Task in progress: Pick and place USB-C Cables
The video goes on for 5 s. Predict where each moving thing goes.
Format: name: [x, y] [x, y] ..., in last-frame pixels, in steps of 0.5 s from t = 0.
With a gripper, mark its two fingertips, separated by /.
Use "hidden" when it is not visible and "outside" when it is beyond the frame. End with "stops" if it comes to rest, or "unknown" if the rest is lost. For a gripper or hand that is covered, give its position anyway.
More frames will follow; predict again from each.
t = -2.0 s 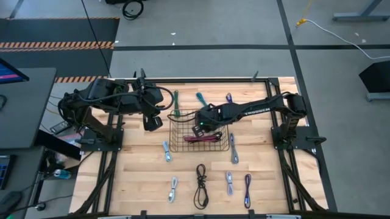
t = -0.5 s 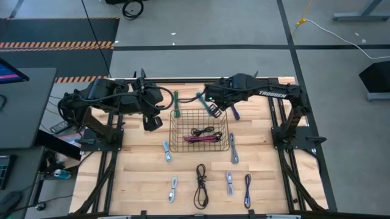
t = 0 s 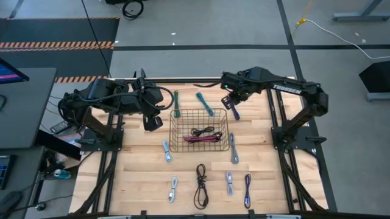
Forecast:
purple cable with silver plug: [233, 106] [233, 106] [233, 106] hidden hidden hidden [217, 88] [211, 105] [205, 122] [200, 137] [203, 143]
robot's right gripper: [234, 101]/[238, 98] [239, 120]/[243, 118] [234, 118]/[240, 116] [233, 119]/[238, 116] [233, 118]/[237, 117] [236, 108]/[236, 108] [221, 101]/[221, 101] [211, 133]/[211, 133] [214, 142]/[214, 142] [214, 139]/[214, 139] [214, 137]/[213, 134]

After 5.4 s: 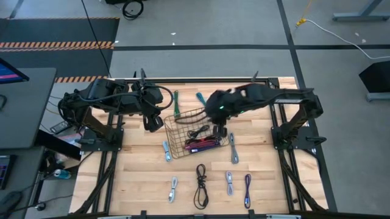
purple looped cable: [247, 191] [247, 191] [247, 191] [247, 191] [247, 191] [247, 191] [248, 191] [249, 191] [240, 190] [219, 173] [209, 150]
robot's right gripper: [209, 121]/[209, 117] [234, 141]/[236, 137] [247, 167]/[250, 164] [245, 187]/[250, 185] [247, 189]/[254, 186] [248, 187]/[255, 185] [246, 183]/[253, 181] [244, 180]/[250, 179] [243, 182]/[243, 182] [212, 162]/[212, 162] [203, 131]/[203, 131]

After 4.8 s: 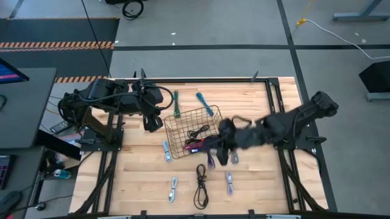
purple looped cable: [209, 152] [209, 148] [210, 144] [210, 140] [208, 137] [205, 133] [197, 140] [194, 142] stops
robot's left gripper: [162, 102]/[165, 108] [162, 102]/[165, 108] [162, 102]/[165, 108] [162, 103]/[165, 109] [162, 103]/[165, 109] [162, 103]/[165, 109] [162, 103]/[165, 109] [162, 103]/[165, 109] [156, 80]/[161, 85] [153, 64]/[158, 68] [163, 66]/[164, 71]
robot's right gripper: [205, 142]/[205, 141] [204, 127]/[204, 126] [205, 129]/[205, 128] [199, 143]/[199, 143] [198, 127]/[198, 127] [200, 129]/[200, 129] [197, 143]/[196, 142] [196, 138]/[193, 134] [201, 122]/[200, 116] [210, 121]/[210, 113] [208, 129]/[207, 122]

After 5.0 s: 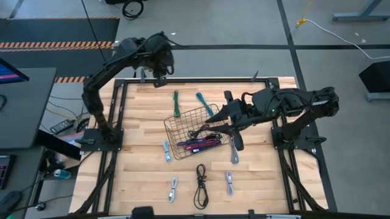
robot's left gripper: [163, 66]/[164, 71] [173, 85]/[174, 89] [175, 92]/[178, 96] [179, 100]/[182, 103] [178, 94]/[180, 98] [176, 100]/[181, 103] [177, 141]/[183, 143] [172, 172]/[176, 174] [167, 197]/[176, 199] [169, 191]/[178, 192] [166, 194]/[175, 195]
robot's right gripper: [208, 129]/[207, 122] [210, 138]/[208, 130] [219, 146]/[215, 138] [244, 127]/[241, 120] [259, 107]/[258, 101] [271, 103]/[270, 97] [292, 98]/[289, 93] [292, 99]/[290, 93] stops

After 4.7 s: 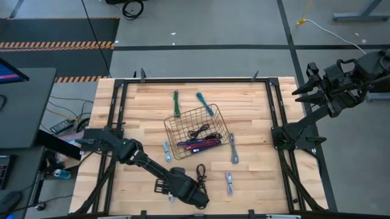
white bundled cable: [173, 189] [173, 189] hidden hidden [189, 147] hidden hidden [200, 133] stops
robot's left gripper: [167, 189]/[175, 191] [166, 193]/[175, 194] [170, 192]/[175, 193] [176, 178]/[178, 178] [187, 141]/[189, 142] [202, 120]/[203, 121] [198, 122]/[198, 123] [200, 130]/[199, 131] [200, 127]/[200, 134] [209, 115]/[212, 121] [211, 92]/[216, 100]
robot's right gripper: [294, 101]/[291, 95] [294, 102]/[291, 96] [294, 101]/[291, 95] [294, 101]/[291, 95] [294, 101]/[291, 95] [294, 98]/[291, 92] [293, 93]/[290, 87] [292, 94]/[290, 88] [292, 94]/[290, 88] [292, 93]/[290, 87] [289, 94]/[287, 89]

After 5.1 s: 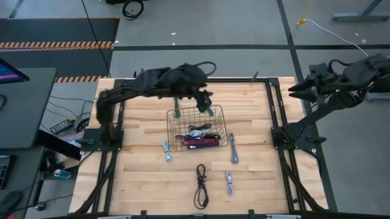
gray bundled cable: [233, 148] [233, 148] [233, 148] [233, 148] [233, 148] [233, 147] [235, 155] [238, 121] [223, 110] [211, 141] [202, 131]
robot's left gripper: [207, 87]/[212, 95] [195, 85]/[202, 94] [179, 95]/[185, 105] [173, 94]/[180, 104] [173, 94]/[180, 104] [174, 94]/[180, 104] [173, 94]/[180, 104] [174, 94]/[180, 104] [174, 94]/[180, 104] [174, 97]/[180, 107] [174, 98]/[181, 108]
robot's right gripper: [287, 97]/[287, 92] [270, 128]/[271, 124] [239, 149]/[242, 147] [236, 160]/[240, 157] [233, 164]/[239, 159] [236, 160]/[238, 158] [244, 169]/[244, 169] [248, 130]/[248, 129] [233, 120]/[233, 120] [228, 150]/[227, 150] [216, 130]/[216, 130]

